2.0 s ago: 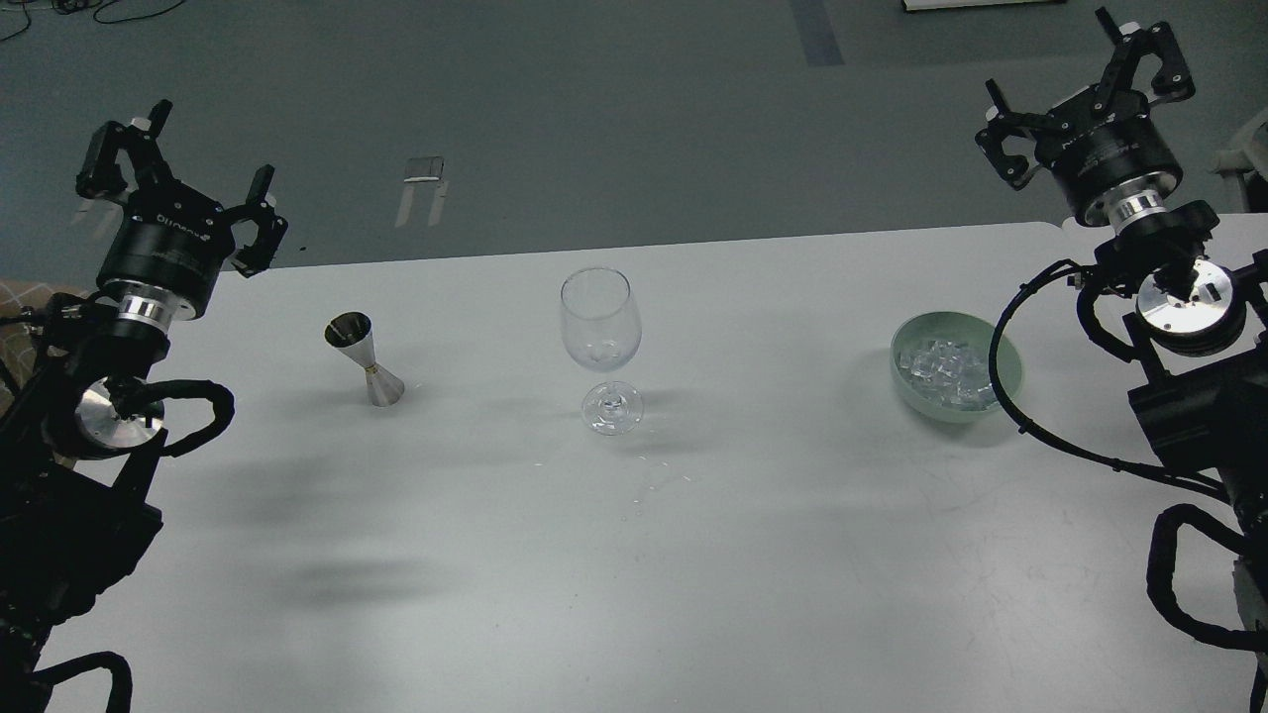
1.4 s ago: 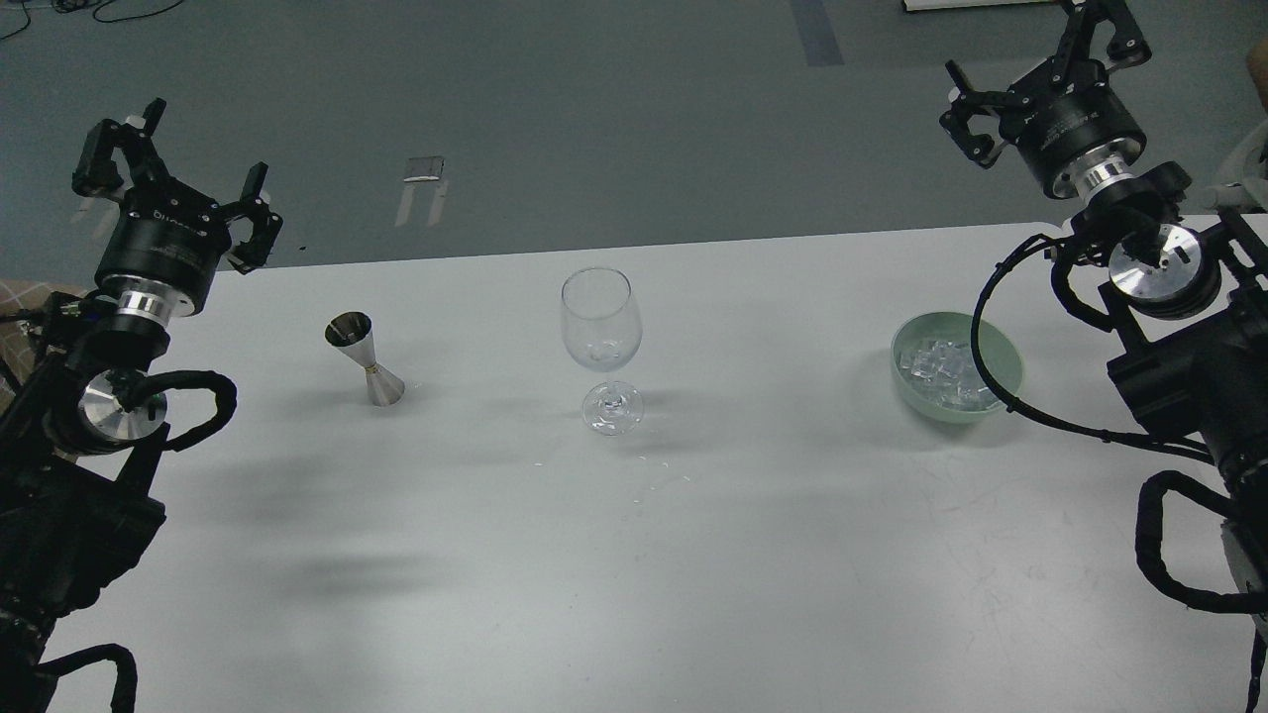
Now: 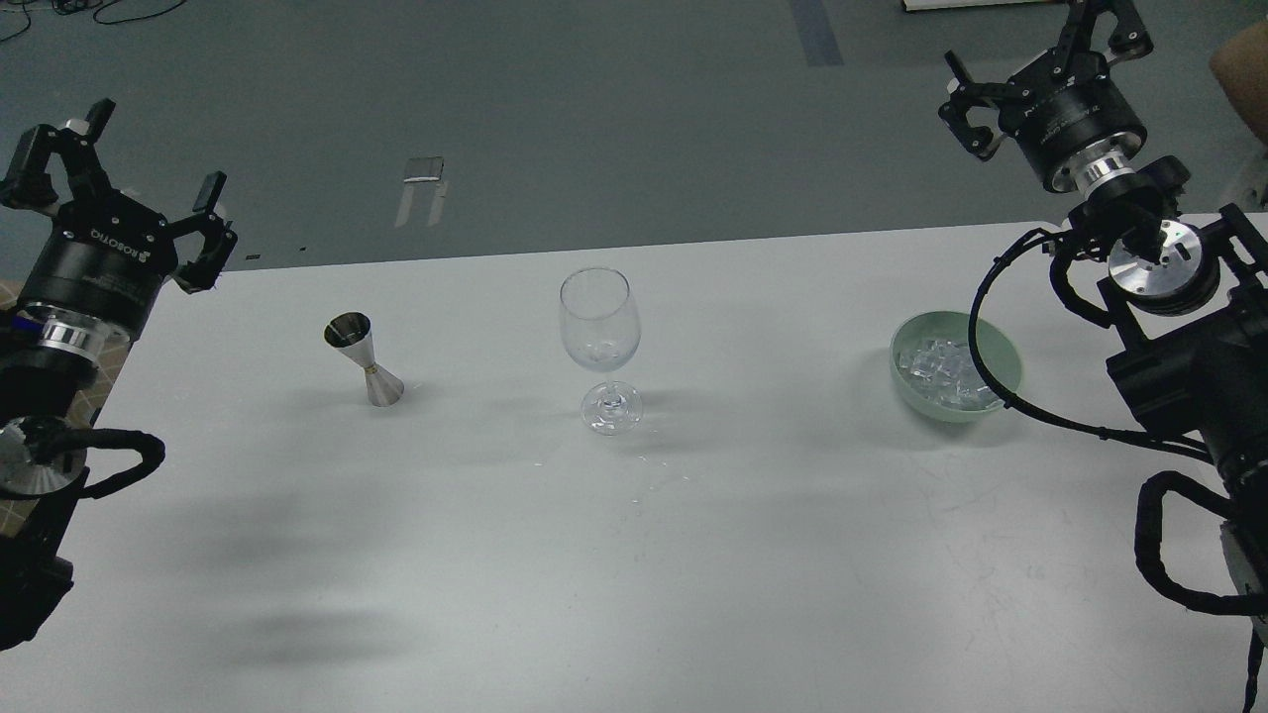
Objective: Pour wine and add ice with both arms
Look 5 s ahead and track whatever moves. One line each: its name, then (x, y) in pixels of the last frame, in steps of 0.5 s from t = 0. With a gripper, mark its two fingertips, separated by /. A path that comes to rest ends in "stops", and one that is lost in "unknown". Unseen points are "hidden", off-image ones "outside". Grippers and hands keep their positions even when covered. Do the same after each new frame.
robot's left gripper: (105, 109)/(209, 174) (66, 247)/(159, 308) (224, 329)/(239, 383) (154, 308)/(228, 375) (176, 332)/(267, 382) (211, 341)/(312, 375) (249, 366)/(322, 382) (256, 379)/(327, 391) (305, 374)/(374, 385) (310, 367)/(377, 379) (316, 360)/(382, 372)
robot's right gripper: outside/(953, 55) (1045, 11)/(952, 82) (1042, 15)/(949, 86) (1041, 19)/(948, 90) (1038, 36)/(946, 106) (1037, 59)/(946, 127) (1061, 53)/(968, 122) (1057, 56)/(965, 124) (1062, 72)/(971, 138) (1060, 75)/(970, 141) (1057, 84)/(968, 149)

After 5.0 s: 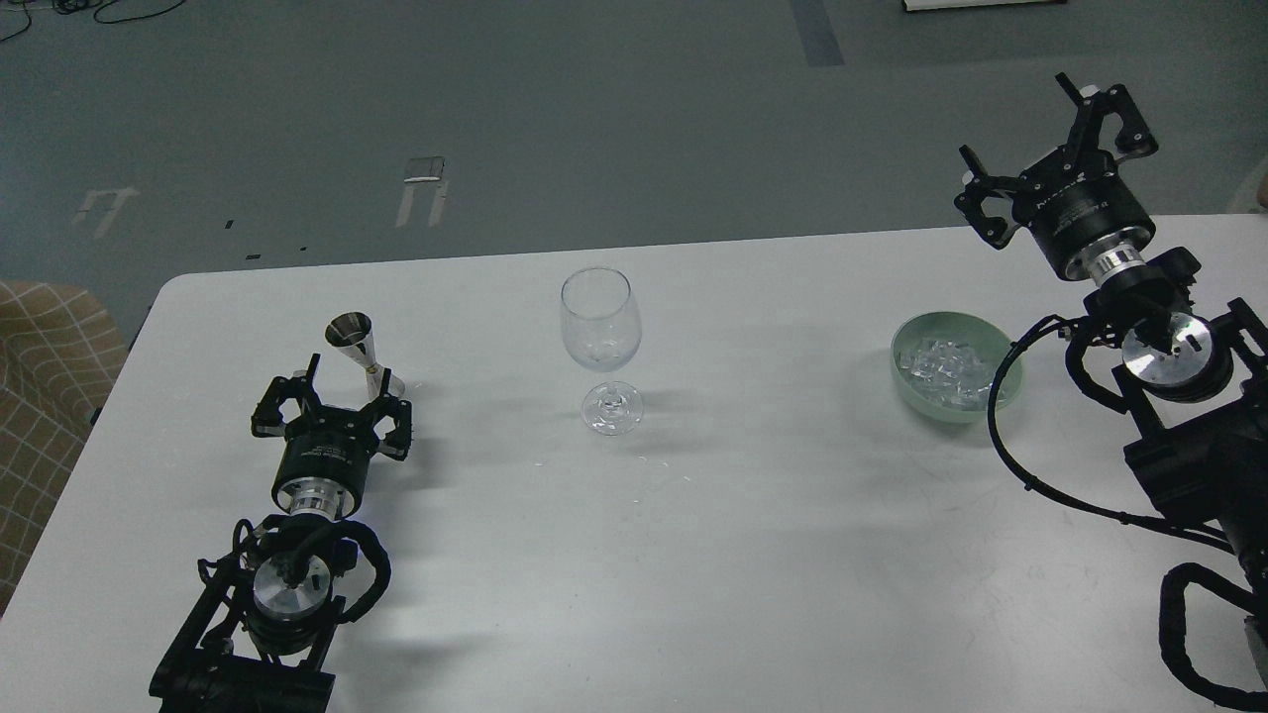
steel jigger: (367, 360) (367, 360) (367, 360) (365, 360) (363, 359) (357, 352) (351, 341) (347, 325) (348, 317) (347, 303) (349, 268)
robot's left gripper: (317, 359)/(382, 372) (324, 358)/(386, 371) (330, 346)/(384, 357) (333, 337)/(382, 347) (333, 328)/(374, 336) (330, 327)/(368, 334) (335, 321)/(364, 326) (337, 310)/(360, 315) (340, 305)/(358, 308) (349, 297)/(354, 297) (344, 256)/(344, 256)

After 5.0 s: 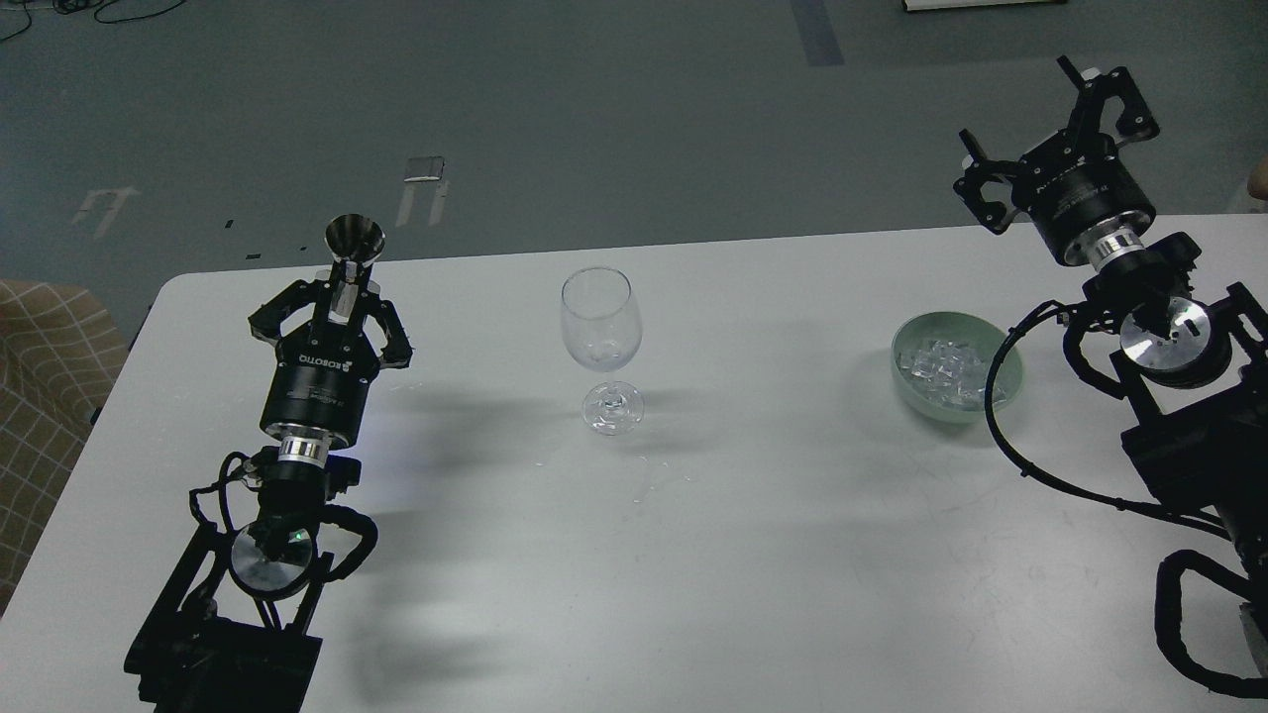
steel jigger: (349, 267) (414, 232) (485, 249) (507, 259) (516, 250) (533, 254) (541, 260) (537, 266) (541, 272) (541, 274) (541, 256)
robot's left gripper: (347, 256)/(347, 256) (429, 223)/(429, 223) (494, 240)/(494, 240) (515, 250)/(515, 250) (522, 240)/(522, 240) (528, 238)/(528, 238) (538, 245)/(538, 245) (533, 250)/(533, 250) (536, 256)/(536, 256) (536, 265)/(536, 265) (536, 241)/(536, 241)

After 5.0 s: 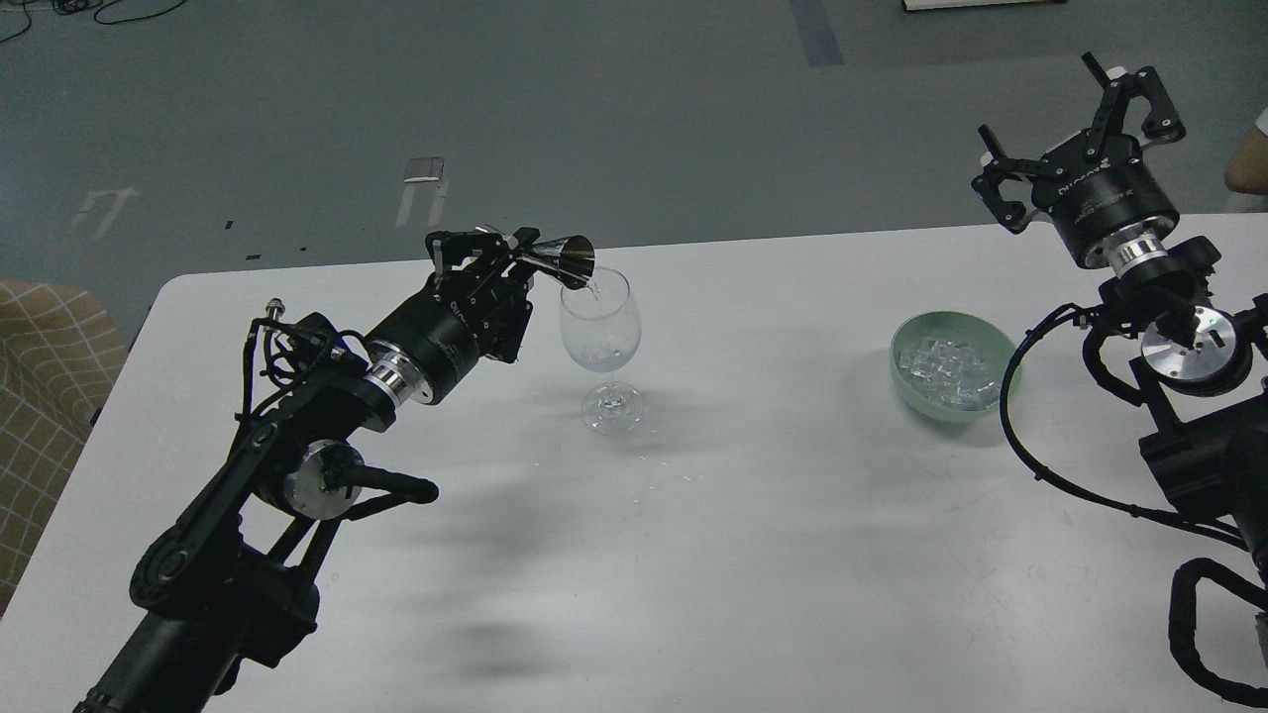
steel jigger: (541, 257) (535, 234) (542, 230) (552, 230) (558, 215) (451, 164) (303, 237) (287, 283) (270, 329) (250, 337) (211, 337)
robot's left gripper: (537, 243)/(537, 243) (528, 216)/(528, 216) (535, 209)/(535, 209) (549, 211)/(549, 211) (570, 202)/(570, 202) (438, 143)/(438, 143) (290, 233)/(290, 233) (292, 343)/(292, 343) (289, 353)/(289, 353) (251, 339)/(251, 339) (217, 340)/(217, 340)
robot's right gripper: (1082, 64)/(987, 129) (1096, 59)/(998, 124) (1104, 55)/(1005, 120) (1108, 55)/(1009, 120) (1120, 54)/(1019, 119) (1133, 52)/(1032, 118) (1132, 86)/(1035, 151) (1148, 100)/(1053, 166) (1133, 115)/(1040, 178) stops

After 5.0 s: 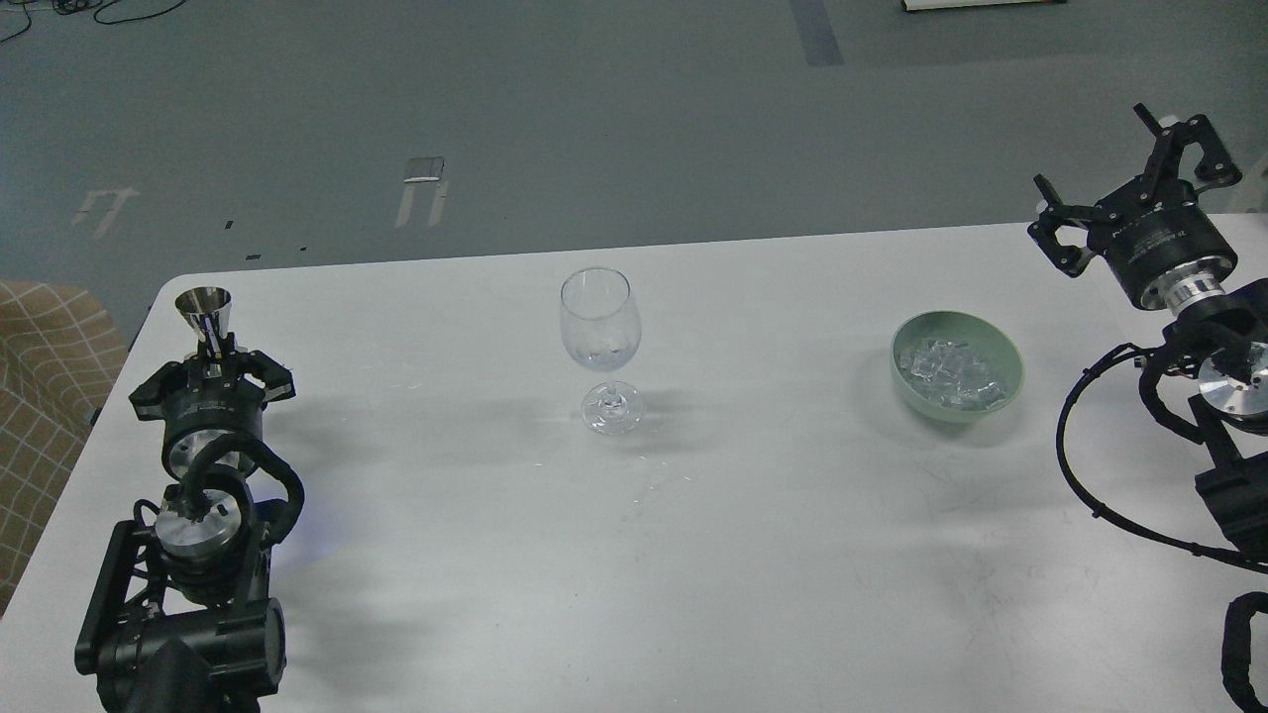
steel jigger: (210, 337) (198, 343) (205, 351) (214, 364) (222, 372) (234, 384) stops
robot's left gripper: (216, 340)/(216, 340) (196, 348)/(207, 346) (191, 353)/(218, 348) (186, 354)/(229, 348) (180, 355)/(234, 348) (171, 365)/(244, 355) (163, 335)/(261, 325) (137, 253)/(251, 259) (33, 151)/(161, 187) (14, 110)/(148, 155) (33, 177)/(159, 215)
robot's right gripper: (1135, 115)/(1042, 179) (1138, 112)/(1045, 176) (1129, 113)/(1037, 177) (1128, 114)/(1036, 179) (1126, 115)/(1035, 180) (1123, 116)/(1032, 180) (1114, 119)/(1024, 182) (1116, 113)/(1024, 177) (1030, 41)/(955, 124) (988, 32)/(977, 122) (1029, 90)/(1096, 122)

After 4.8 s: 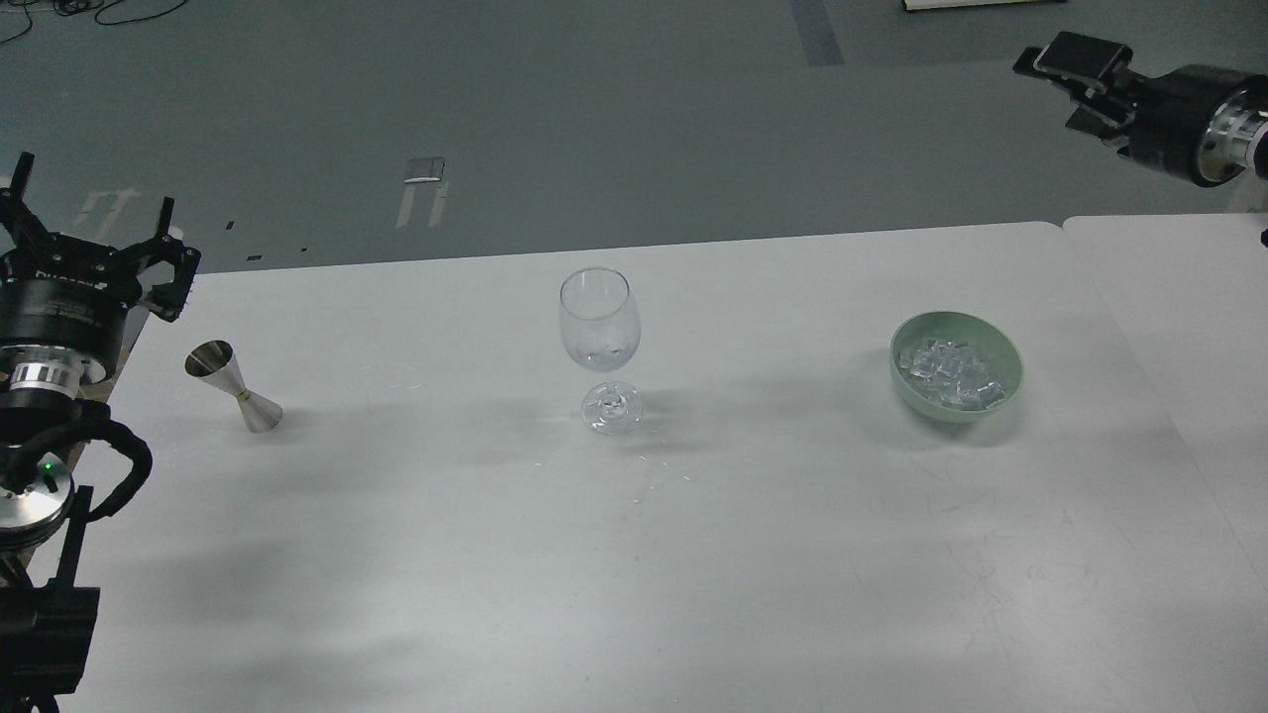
clear ice cube: (957, 380) (957, 380) (957, 380) (957, 380) (957, 380) (957, 380) (957, 380) (957, 380) (952, 377) (938, 370) (924, 368)
robot's left gripper: (31, 163)/(158, 201) (8, 212)/(137, 247) outside/(126, 251) outside/(120, 248) outside/(129, 252) (6, 221)/(138, 254) (4, 223)/(137, 257) (8, 223)/(140, 256) (4, 221)/(137, 255) (3, 222)/(136, 255) (7, 232)/(138, 264)
robot's right gripper: (1022, 71)/(1072, 122) (969, 231)/(1045, 228) (940, 277)/(992, 269) (932, 333)/(972, 325) (941, 363)/(982, 353) (935, 374)/(975, 364) (933, 375)/(970, 366) (961, 376)/(971, 374) (956, 375)/(987, 368) (949, 361)/(983, 354) (927, 371)/(960, 365)

